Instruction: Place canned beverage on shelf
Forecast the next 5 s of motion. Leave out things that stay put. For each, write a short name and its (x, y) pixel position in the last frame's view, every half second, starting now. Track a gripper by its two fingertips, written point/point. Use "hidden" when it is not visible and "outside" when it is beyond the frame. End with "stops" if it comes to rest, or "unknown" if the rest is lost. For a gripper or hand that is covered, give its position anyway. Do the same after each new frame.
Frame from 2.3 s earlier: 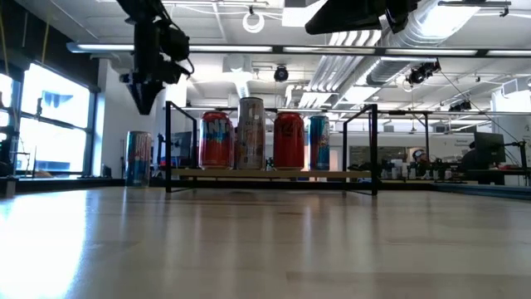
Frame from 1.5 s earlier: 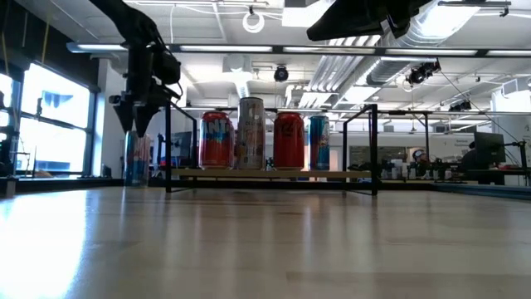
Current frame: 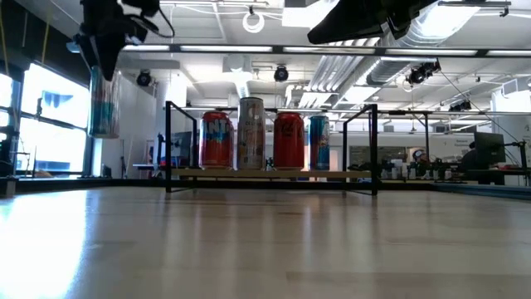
slim blue and silver can: (105, 102) (115, 119) (176, 145) (225, 144) (231, 149) (229, 150) stops
robot's left gripper: (98, 83)/(106, 82) (91, 92)/(93, 87) (161, 125)/(165, 119) (213, 127)/(221, 121) (215, 129)/(225, 121) (214, 132)/(222, 122) (215, 131)/(222, 120) (218, 126)/(222, 115) (224, 84)/(229, 75) (204, 87)/(198, 71) (181, 116)/(168, 104)
robot's right gripper: (311, 39)/(311, 39) (310, 40)/(310, 40) (310, 41)/(310, 41) (311, 47)/(311, 47) (311, 47)/(311, 47) (311, 48)/(311, 48) (311, 48)/(311, 48) (311, 48)/(311, 48) (305, 55)/(305, 55) (294, 96)/(294, 96) (264, 164)/(264, 164)

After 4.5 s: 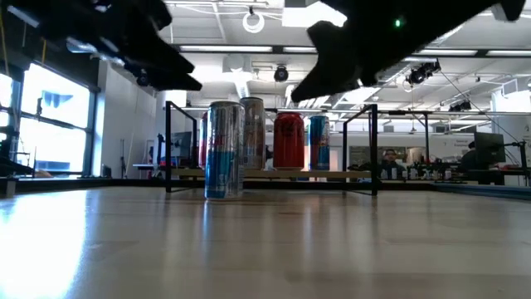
slim blue and silver can: (225, 151) (225, 151) (225, 151) (225, 151) (225, 151) (226, 130) (277, 76) (322, 70) (324, 101) (318, 121) (320, 131)
robot's left gripper: (204, 87)/(198, 71) (181, 116)/(168, 104) (181, 118)/(170, 110) (182, 125)/(172, 118) (185, 128)/(175, 121) (184, 128)/(174, 122) (183, 132)/(172, 126) (183, 130)/(172, 126) (186, 126)/(174, 123) (189, 118)/(177, 116) (190, 117)/(178, 115)
robot's right gripper: (294, 96)/(294, 96) (264, 164)/(264, 164) (244, 148)/(255, 149) (210, 102)/(245, 108) (208, 105)/(241, 113) (209, 109)/(231, 114) (256, 25)/(263, 32) (325, 37)/(322, 43) (319, 77)/(316, 82) (308, 97)/(305, 102) (311, 107)/(308, 112)

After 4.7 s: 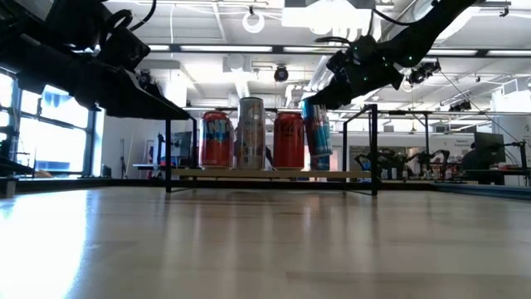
slim blue and silver can: (317, 127) (322, 133) (323, 140) stops
robot's right gripper: (308, 101)/(305, 106) (311, 107)/(308, 112) (312, 116)/(310, 120) (310, 116)/(309, 122) (307, 100)/(313, 107) (324, 112)/(337, 113) (321, 111)/(334, 113) (320, 103)/(335, 107) (320, 116)/(334, 118) (313, 107)/(324, 109) (317, 114)/(331, 115)

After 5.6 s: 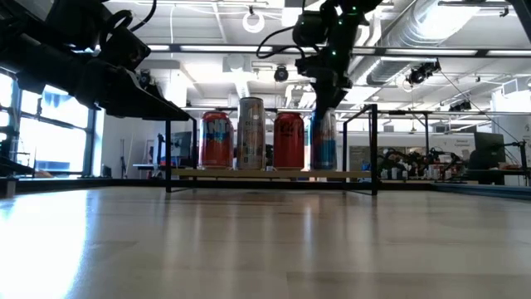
robot's left gripper: (189, 118)/(177, 116) (189, 118)/(177, 116) (189, 118)/(177, 116) (189, 118)/(177, 116) (189, 118)/(177, 116) (189, 118)/(177, 116) (189, 118)/(177, 116) (190, 115)/(180, 112) (188, 109)/(186, 108) (186, 103)/(186, 103) (185, 93)/(185, 93)
robot's right gripper: (320, 119)/(327, 119) (324, 119)/(322, 119) (323, 120)/(323, 120) (317, 104)/(318, 104) (321, 90)/(322, 90) (316, 116)/(316, 116) (322, 127)/(322, 127) (328, 116)/(328, 116) (339, 108)/(339, 108) (358, 105)/(358, 105) (379, 92)/(379, 92)

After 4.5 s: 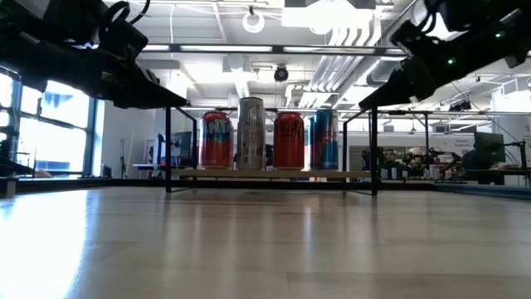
robot's left gripper: (186, 103)/(186, 103) (185, 93)/(185, 93) (167, 88)/(167, 88) (156, 81)/(156, 81) (143, 74)/(143, 74) stops
robot's right gripper: (358, 105)/(358, 105) (379, 92)/(379, 92) (389, 84)/(389, 84) (399, 79)/(399, 79) (407, 80)/(407, 80) (407, 84)/(407, 84) stops

